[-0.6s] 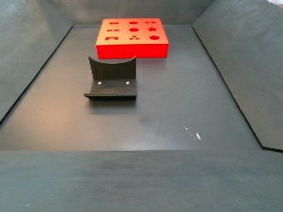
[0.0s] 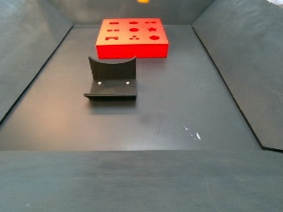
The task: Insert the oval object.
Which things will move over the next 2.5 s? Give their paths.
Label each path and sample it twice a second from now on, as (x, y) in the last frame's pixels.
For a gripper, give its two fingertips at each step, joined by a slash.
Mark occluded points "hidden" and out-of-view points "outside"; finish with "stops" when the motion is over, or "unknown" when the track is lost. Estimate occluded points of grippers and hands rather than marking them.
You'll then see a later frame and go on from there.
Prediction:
yellow oval peg: (143, 1) (136, 7) (130, 9) (130, 11) (134, 12) (136, 15)
robot gripper: outside outside outside (125, 2)/(137, 2) (129, 4)/(140, 4) (130, 11)/(142, 11)

